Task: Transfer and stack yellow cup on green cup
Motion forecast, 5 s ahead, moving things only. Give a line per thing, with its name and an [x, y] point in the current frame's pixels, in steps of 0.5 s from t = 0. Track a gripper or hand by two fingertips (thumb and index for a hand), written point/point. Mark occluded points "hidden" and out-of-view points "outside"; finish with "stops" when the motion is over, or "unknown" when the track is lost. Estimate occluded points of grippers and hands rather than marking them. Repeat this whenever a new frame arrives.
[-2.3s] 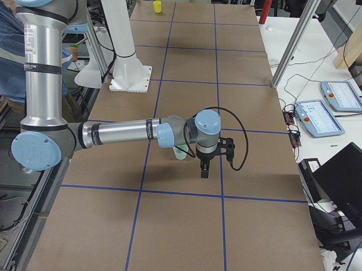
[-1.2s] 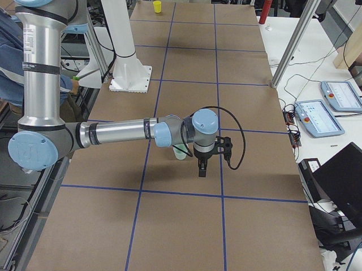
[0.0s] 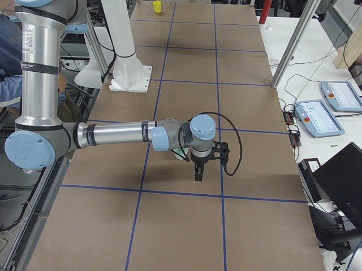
human hand on the left: [65, 81]/[66, 86] [67, 78]/[67, 84] [70, 75]/[69, 81] [69, 68]/[70, 75] [69, 67]/[72, 74] [69, 67]/[72, 74] [69, 68]/[71, 74] [69, 68]/[71, 74] outside outside outside
robot's left gripper: outside/[200, 1] [197, 2]/[203, 6] [191, 9]/[199, 13] [176, 8]/[185, 10] [167, 9]/[176, 8] [159, 8]/[167, 8] [155, 10]/[163, 10] [154, 9]/[162, 9] [153, 8]/[161, 8] [153, 7]/[160, 6] [153, 5]/[159, 5]
robot's right gripper: [199, 159]/[198, 178] [196, 156]/[195, 175] [196, 155]/[196, 174] [195, 153]/[196, 171] [195, 151]/[196, 169] [195, 150]/[196, 168] [195, 149]/[196, 167] [194, 149]/[196, 166] [194, 148]/[195, 165] [193, 146]/[194, 163] [193, 144]/[194, 161]

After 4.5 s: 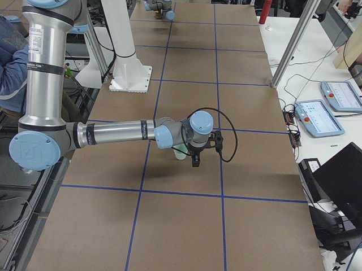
yellow cup: hidden hidden hidden hidden hidden [215, 18] [213, 26] [206, 36] [197, 41] [193, 43] [192, 43]
human hand on the left: outside outside outside outside outside [73, 71]/[74, 78] outside outside outside outside [60, 56]/[62, 62]
robot's left gripper: [153, 7]/[160, 6] [153, 5]/[159, 5] outside outside [184, 1]/[190, 4] [205, 12]/[210, 16] [217, 25]/[218, 30] [208, 40]/[201, 44] [199, 46]/[190, 48] [197, 46]/[187, 48] [197, 46]/[187, 48]
robot's right gripper: [193, 146]/[194, 163] [193, 143]/[194, 161] [194, 141]/[195, 158] [194, 141]/[195, 158] [193, 142]/[194, 159] [193, 142]/[194, 160] [196, 144]/[197, 161] [199, 138]/[201, 155] [204, 117]/[208, 134] [201, 85]/[204, 101] [195, 61]/[196, 77]

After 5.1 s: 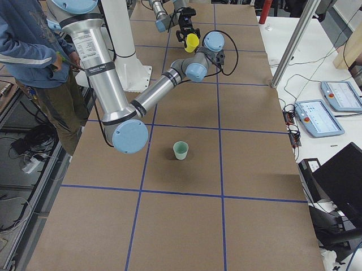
yellow cup: [192, 43] [191, 43] [191, 43] [190, 42] [190, 42] [189, 42] [189, 42] [189, 42] [189, 43] [196, 53] [202, 63]
human hand on the left: [60, 56]/[62, 62] [64, 54]/[66, 61] [68, 53]/[71, 61] [72, 51]/[76, 60] [74, 54]/[77, 63] [75, 57]/[78, 66] [76, 60]/[80, 70] [78, 66]/[81, 74] [79, 72]/[82, 78] [75, 72]/[79, 80] [71, 72]/[77, 82]
robot's right gripper: [194, 60]/[195, 75] [192, 50]/[191, 65] [191, 46]/[189, 60] [191, 44]/[189, 58] [191, 44]/[189, 58] [189, 44]/[188, 57] [188, 43]/[188, 55] [188, 49]/[187, 51] [187, 48]/[187, 50] [188, 48]/[188, 49] [196, 52]/[195, 53]

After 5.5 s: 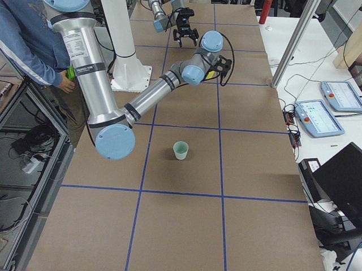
yellow cup: [209, 72] [202, 95] [195, 118] [189, 136] [185, 140] [182, 145] [182, 146] [182, 147] stops
human hand on the left: [68, 72]/[75, 84] [68, 73]/[74, 82] [68, 74]/[73, 80] [68, 76]/[72, 80] [66, 77]/[69, 82] [64, 79]/[66, 85] [63, 80]/[65, 85] [63, 81]/[65, 85] outside outside outside
robot's left gripper: [195, 46]/[182, 47] [195, 46]/[182, 47] [196, 46]/[183, 47] [197, 46]/[184, 48] [197, 45]/[184, 47] [197, 45]/[184, 47] [197, 45]/[184, 47] [197, 45]/[184, 47] [202, 46]/[190, 49] [220, 40]/[213, 47] [223, 18]/[219, 26]
robot's right gripper: [205, 74]/[204, 74] [200, 117]/[200, 118] [191, 134]/[190, 135] [182, 141]/[181, 142] [179, 145]/[178, 145] [178, 145]/[177, 146] [177, 146]/[177, 147] [178, 148]/[177, 149] [185, 139]/[178, 150] [196, 133]/[189, 149] [201, 150]/[198, 167]

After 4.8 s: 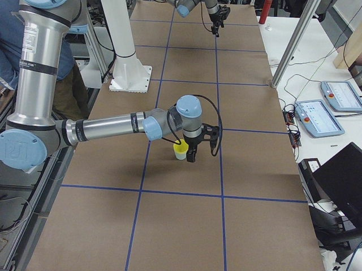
robot's left gripper: [222, 29]/[217, 37] [220, 6]/[218, 13] outside outside stops
robot's right gripper: [198, 143]/[193, 159] [208, 152]/[207, 170] [212, 153]/[212, 172] [211, 154]/[212, 172] [212, 153]/[213, 172] [212, 153]/[213, 171] [212, 152]/[214, 171] stops

